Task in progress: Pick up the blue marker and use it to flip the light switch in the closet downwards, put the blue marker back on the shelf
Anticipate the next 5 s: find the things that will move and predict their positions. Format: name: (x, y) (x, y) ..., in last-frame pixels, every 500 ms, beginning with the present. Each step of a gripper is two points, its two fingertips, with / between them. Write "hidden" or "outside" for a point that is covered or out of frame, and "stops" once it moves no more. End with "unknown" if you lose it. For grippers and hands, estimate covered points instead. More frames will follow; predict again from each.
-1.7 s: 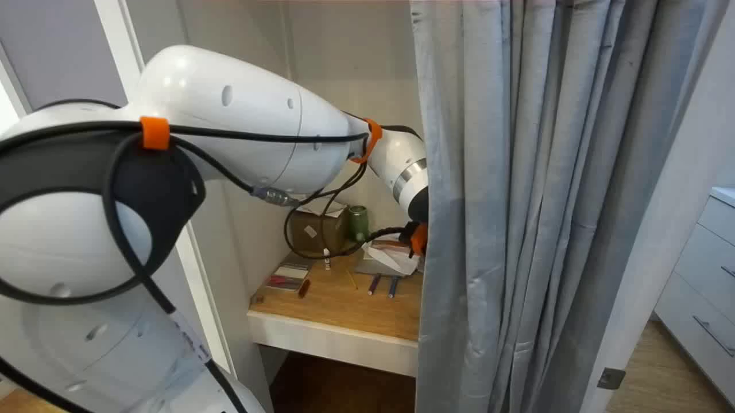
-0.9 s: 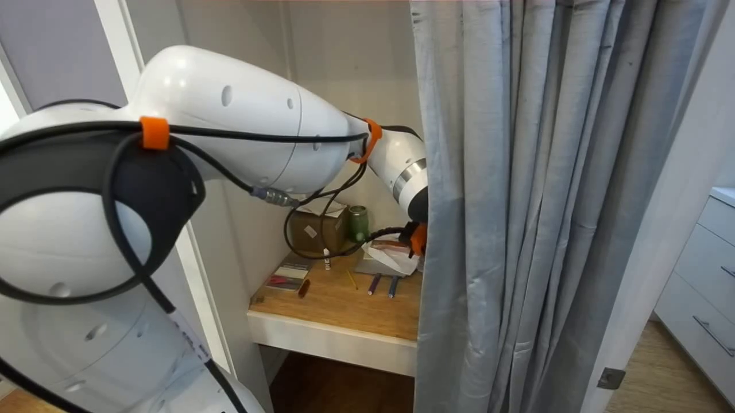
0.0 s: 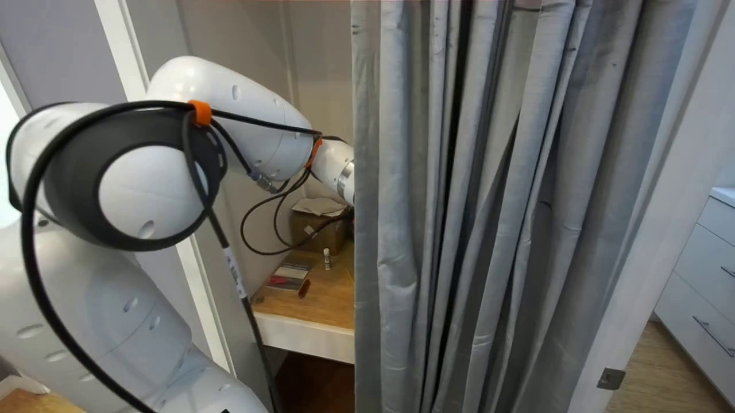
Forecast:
gripper: (392, 255)/(363, 244) (385, 264)/(360, 253) (391, 275)/(367, 265) (390, 275)/(366, 265) (392, 282)/(369, 275) (398, 289)/(375, 284) (400, 292)/(377, 287) (400, 293)/(378, 289) (402, 293)/(380, 290) (402, 294)/(381, 291) (396, 293)/(385, 292)

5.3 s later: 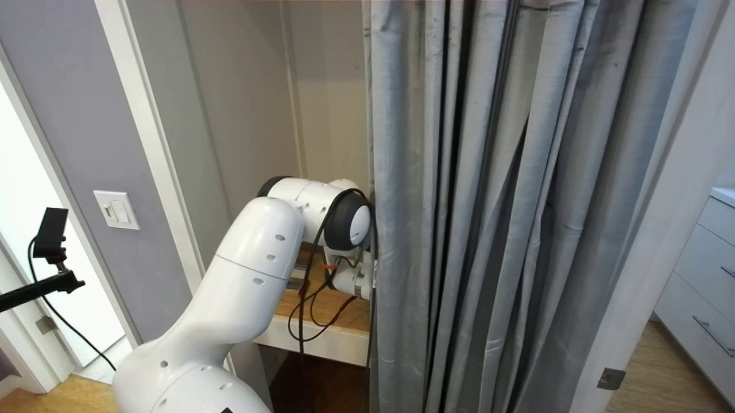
gripper: (392, 292)/(387, 292) (389, 288)/(384, 287) (387, 265)/(382, 263) (397, 262)/(393, 258) (399, 263)/(394, 260) (432, 263)/(428, 260) (428, 251)/(425, 248) (429, 251)/(426, 248) (430, 251)/(427, 248) (440, 250)/(438, 246) (443, 246)/(441, 242)

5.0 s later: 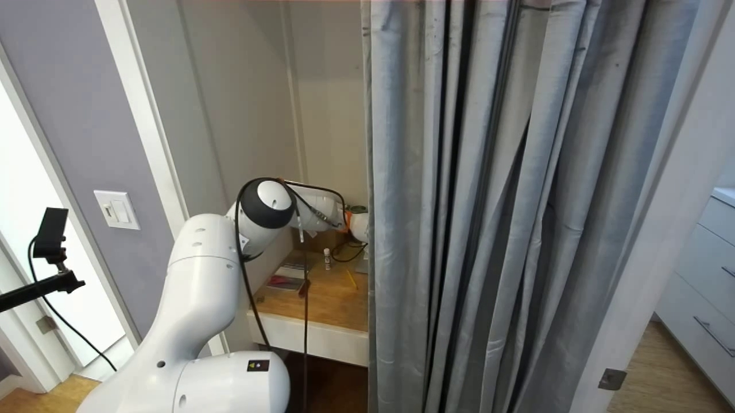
gripper: (443, 246)/(441, 242) (457, 241)/(455, 237) (459, 242)/(458, 238) (466, 241)/(465, 237) (466, 241)/(465, 237) (466, 241)/(465, 237) (466, 241)/(465, 237) (464, 244)/(462, 240) (465, 246)/(464, 242) (467, 247)/(466, 243) (471, 247)/(470, 243)

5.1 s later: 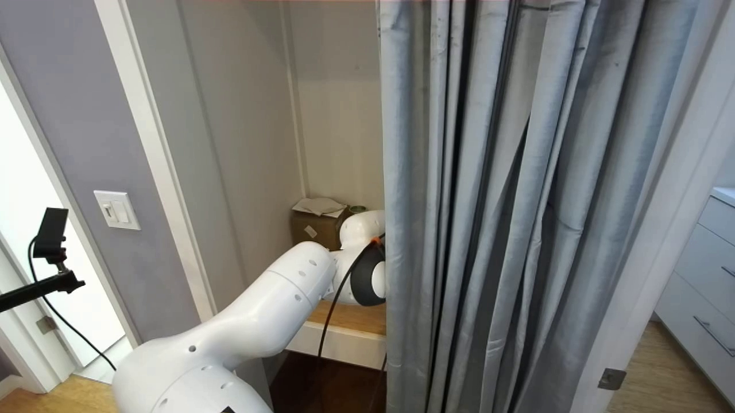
gripper: (473, 247)/(472, 243) (474, 247)/(473, 243) (475, 247)/(474, 243) (475, 248)/(474, 244) (460, 247)/(458, 244) (446, 250)/(443, 247) (438, 256)/(434, 254) (437, 260)/(433, 258) (434, 261)/(430, 259) (423, 271)/(419, 269) (408, 285)/(403, 282)

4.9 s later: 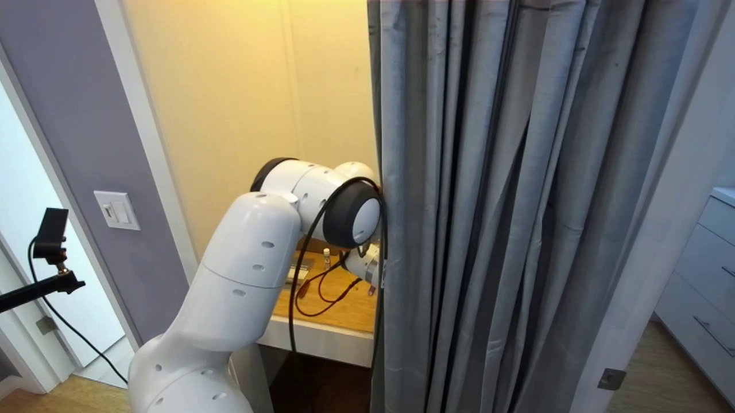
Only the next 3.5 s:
gripper: (412, 283)/(407, 280) (407, 285)/(403, 282) (384, 290)/(379, 288) (385, 290)/(380, 289) (392, 290)/(387, 289) (392, 292)/(387, 291) (398, 289)/(381, 286) (399, 288)/(375, 286)

